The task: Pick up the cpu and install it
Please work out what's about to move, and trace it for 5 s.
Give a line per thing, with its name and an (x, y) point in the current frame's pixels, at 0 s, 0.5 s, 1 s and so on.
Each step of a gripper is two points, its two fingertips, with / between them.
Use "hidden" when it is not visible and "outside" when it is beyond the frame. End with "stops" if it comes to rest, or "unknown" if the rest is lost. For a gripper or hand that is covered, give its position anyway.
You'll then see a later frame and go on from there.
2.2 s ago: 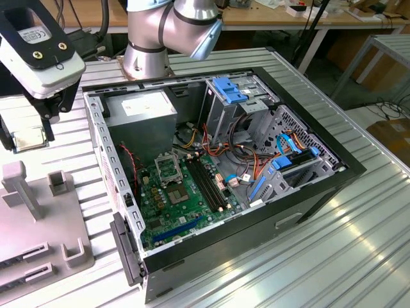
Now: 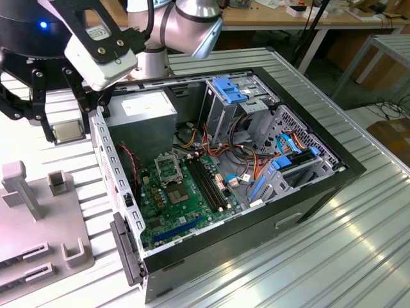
square silver CPU chip: (68, 132) (78, 130) (88, 128) (98, 126) (106, 125) (114, 123) (116, 123) (118, 123) (120, 123) (121, 123) (124, 122)
gripper: (83, 129)/(52, 135) (92, 127)/(62, 133) (102, 125)/(73, 131) (111, 124)/(82, 129) (121, 122)/(93, 127) (126, 121)/(99, 126) (131, 120)/(105, 126) (132, 120)/(106, 125) (133, 120)/(107, 125) stops

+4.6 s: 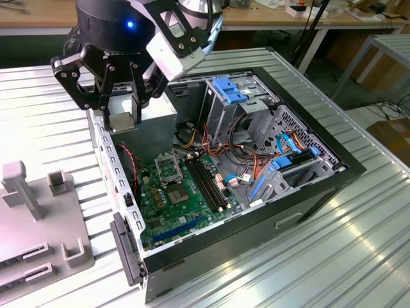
square silver CPU chip: (122, 123) (126, 122) (137, 120) (143, 119) (147, 119) (148, 119) (149, 119) (152, 118) (155, 117) stops
gripper: (133, 120)/(107, 125) (137, 119)/(111, 124) (149, 117)/(124, 122) (157, 116)/(133, 121) (157, 116)/(133, 121) (157, 116)/(134, 121) (158, 116)/(135, 121) (162, 116)/(138, 120) (165, 115)/(142, 120) stops

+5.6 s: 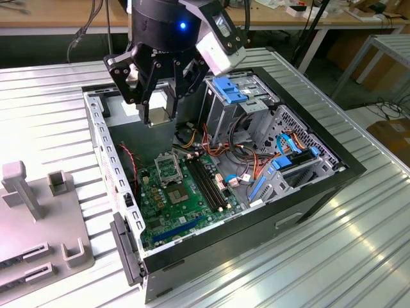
square silver CPU chip: (159, 116) (161, 116) (163, 115) (165, 115) (167, 115) (167, 118) (167, 121) (166, 124) (166, 127) (166, 128) (165, 130)
gripper: (168, 114)/(145, 119) (175, 113)/(153, 118) (176, 113)/(154, 118) (176, 113)/(154, 118) (176, 113)/(154, 118) (176, 116)/(154, 121) (175, 119)/(153, 124) (174, 123)/(153, 128) (174, 125)/(153, 129) (174, 126)/(153, 131) (174, 129)/(153, 134)

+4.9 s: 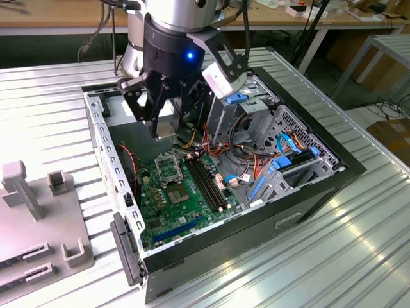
square silver CPU chip: (165, 130) (165, 131) (165, 133) (164, 135) (164, 137) (164, 138) (164, 139) (164, 139) (163, 140) (164, 142) (164, 147)
gripper: (174, 128)/(153, 133) (174, 130)/(153, 135) (173, 131)/(153, 136) (173, 133)/(153, 138) (173, 134)/(152, 139) (172, 137)/(152, 142) (172, 138)/(152, 143) (172, 139)/(152, 144) (172, 139)/(152, 144) (172, 139)/(152, 144) (173, 145)/(154, 150)

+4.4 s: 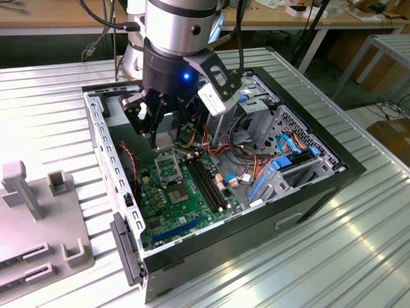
square silver CPU chip: (163, 141) (164, 146) (165, 149) (165, 150) (165, 151) (165, 153) (168, 157) (170, 160) stops
gripper: (172, 139)/(152, 144) (173, 141)/(154, 146) (172, 148)/(153, 153) (172, 148)/(153, 154) (172, 149)/(153, 154) (173, 151)/(155, 157) (176, 156)/(157, 161) (177, 159)/(159, 164) stops

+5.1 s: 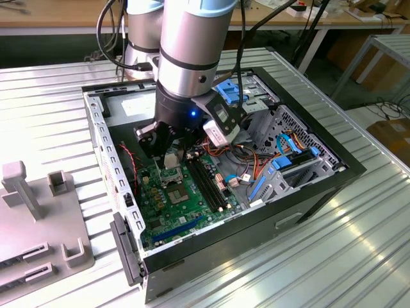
square silver CPU chip: (172, 161) (173, 164) (175, 166) (175, 167) (176, 169) (176, 170) (177, 172) (177, 176) (178, 181) (179, 186) (179, 189)
gripper: (178, 159)/(160, 164) (180, 161)/(163, 166) (181, 165)/(164, 170) (183, 167)/(166, 172) (183, 168)/(166, 173) (183, 168)/(166, 173) (183, 169)/(166, 174) (183, 174)/(167, 179) (184, 179)/(167, 184) (185, 184)/(168, 189) (185, 187)/(169, 192)

